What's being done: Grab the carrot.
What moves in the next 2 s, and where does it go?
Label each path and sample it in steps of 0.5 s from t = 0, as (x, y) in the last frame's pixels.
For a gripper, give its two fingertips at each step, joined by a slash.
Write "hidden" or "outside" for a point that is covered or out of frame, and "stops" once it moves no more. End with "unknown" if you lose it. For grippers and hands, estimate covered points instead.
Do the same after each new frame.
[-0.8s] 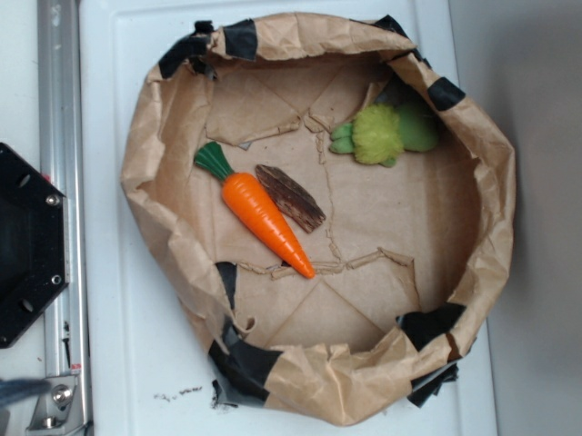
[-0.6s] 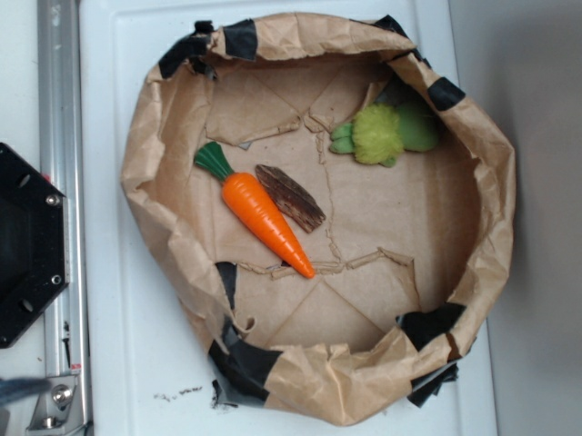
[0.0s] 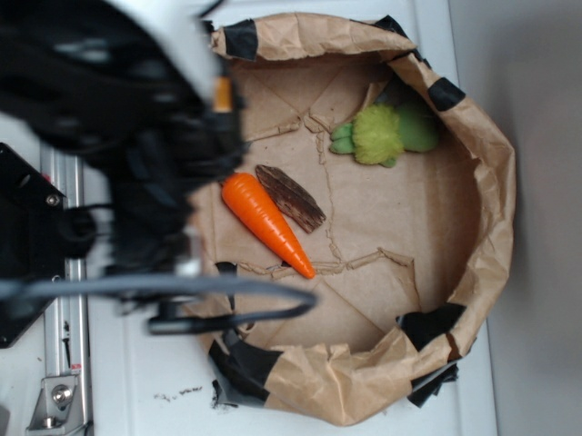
orange toy carrot: (256, 210) (256, 210) (257, 216) (257, 228) (255, 232)
black robot gripper: (202, 136)/(173, 227) (246, 148)/(225, 238) (273, 160)/(258, 250) (272, 183)/(262, 258) (268, 215)/(261, 254)

